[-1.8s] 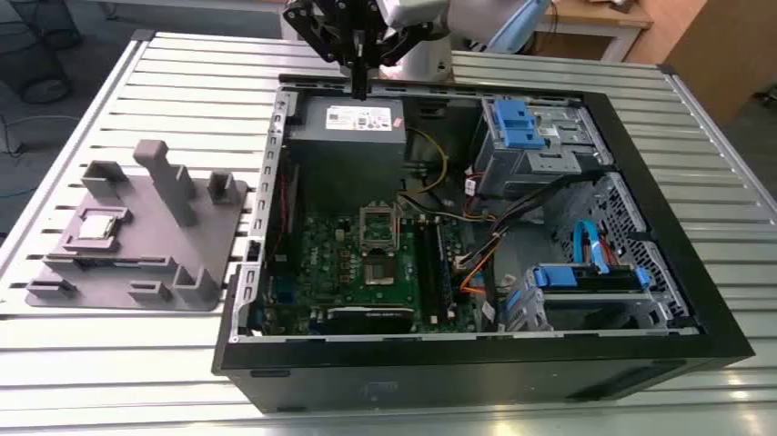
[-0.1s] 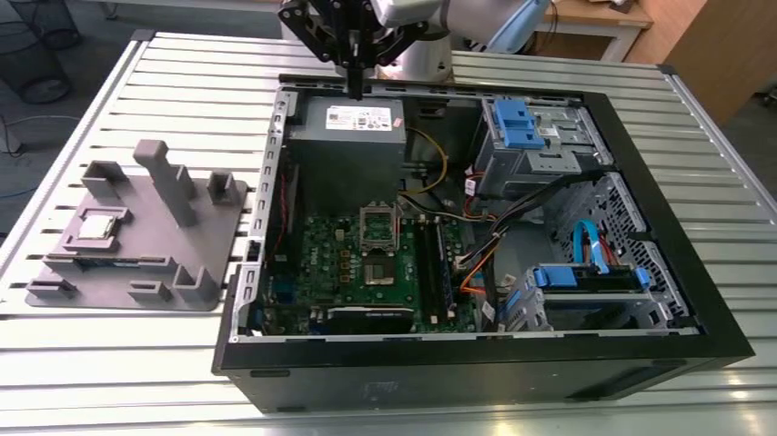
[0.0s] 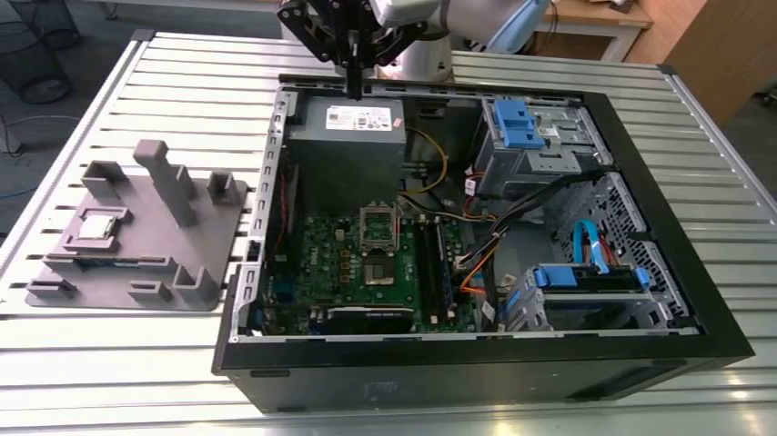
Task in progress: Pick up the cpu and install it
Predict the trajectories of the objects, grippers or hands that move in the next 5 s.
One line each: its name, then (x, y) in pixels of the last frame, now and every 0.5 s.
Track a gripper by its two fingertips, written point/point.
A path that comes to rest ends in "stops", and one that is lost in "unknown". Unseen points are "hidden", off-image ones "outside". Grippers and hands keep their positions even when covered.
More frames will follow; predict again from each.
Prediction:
gripper: (357, 100)/(356, 100) (352, 100)/(351, 100) (348, 100)/(347, 100) (344, 100)/(343, 100) (341, 100)/(341, 100) (339, 100)/(338, 100) (337, 100)/(337, 100) (335, 100)/(334, 100) (332, 100)/(331, 100) stops

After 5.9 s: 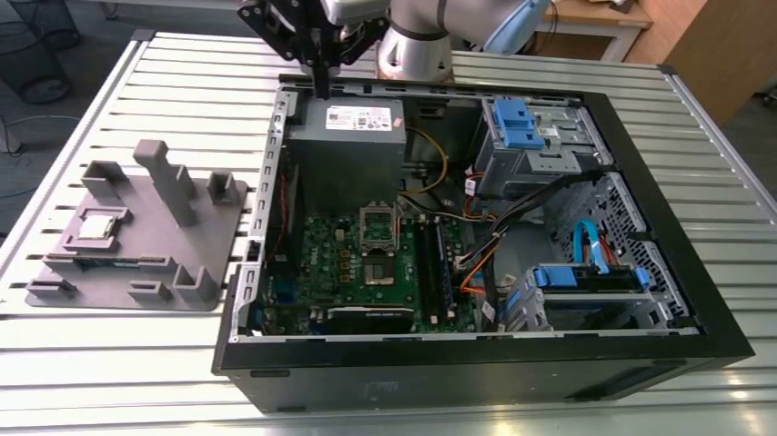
gripper: (325, 100)/(325, 100) (323, 100)/(323, 100) (322, 100)/(321, 100) (320, 100)/(320, 100) (319, 100)/(318, 100) (317, 100)/(317, 100) (314, 100)/(313, 100) (309, 100)/(309, 100) (304, 100)/(303, 100) (297, 99)/(296, 99) (289, 99)/(289, 99)

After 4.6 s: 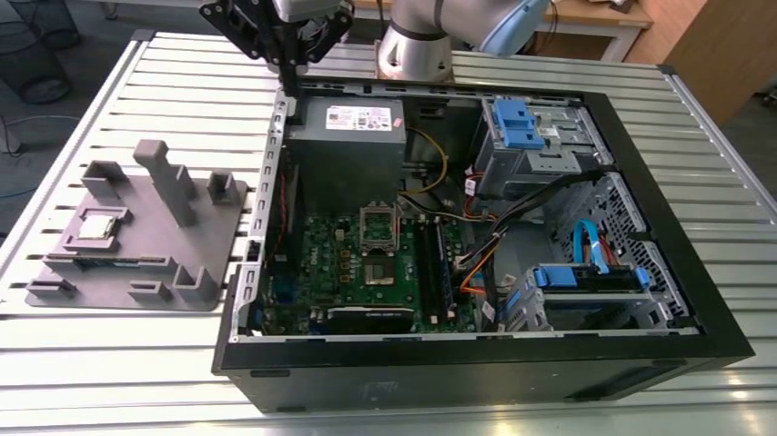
gripper: (295, 99)/(295, 99) (288, 99)/(287, 99) (279, 99)/(279, 99) (272, 99)/(271, 99) (264, 99)/(263, 99) (255, 99)/(255, 99) (248, 98)/(247, 98) (241, 98)/(240, 98) (234, 98)/(234, 98) stops

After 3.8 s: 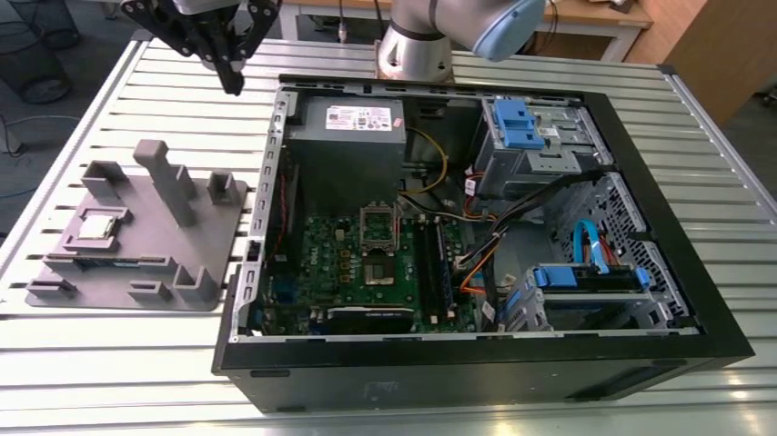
gripper: (237, 98)/(236, 98) (231, 98)/(231, 98) (230, 98)/(229, 98) (228, 98)/(228, 98) (225, 98)/(225, 98) (221, 98)/(221, 98) (216, 98)/(216, 98) (211, 98)/(211, 98) (207, 98)/(207, 98) (204, 97)/(203, 97) (199, 97)/(198, 97)

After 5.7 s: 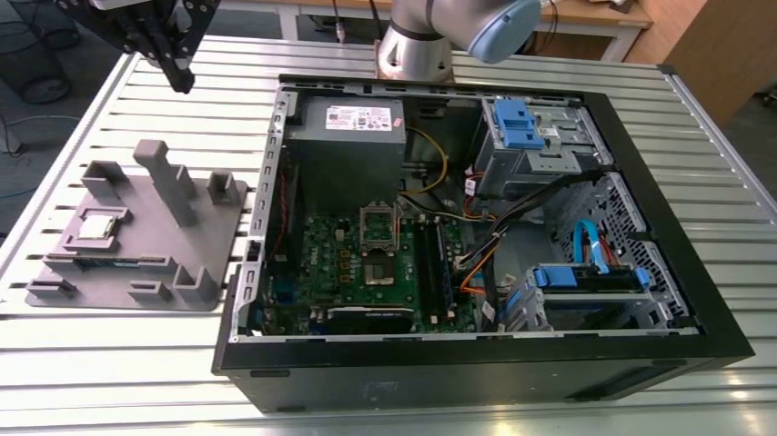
gripper: (186, 98)/(186, 98) (179, 97)/(179, 97) (174, 97)/(173, 97) (169, 97)/(168, 97) (163, 97)/(163, 97) (159, 97)/(158, 97) (158, 97)/(157, 97) (158, 97)/(157, 97) (154, 97)/(153, 97) (147, 97)/(147, 97) (138, 97)/(137, 97)

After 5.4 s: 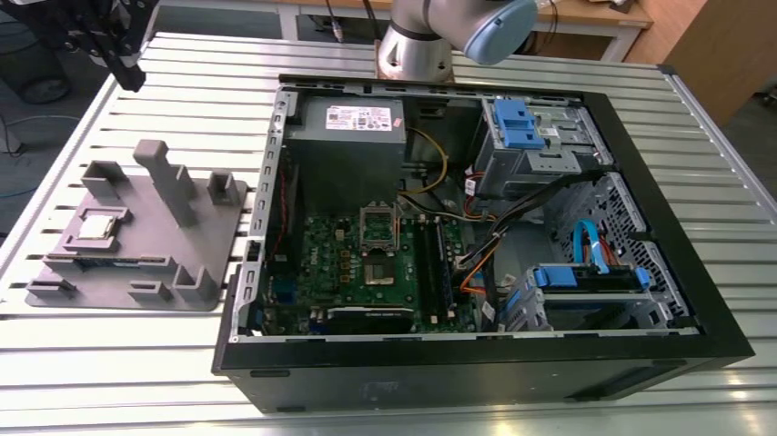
gripper: (137, 97)/(136, 97) (137, 97)/(136, 97) (134, 97)/(133, 97) (127, 97)/(127, 97) (122, 97)/(121, 97) (118, 97)/(118, 97) (114, 97)/(114, 97) (110, 97)/(110, 97) (107, 97)/(106, 97) (103, 97)/(102, 97) (98, 96)/(98, 96)

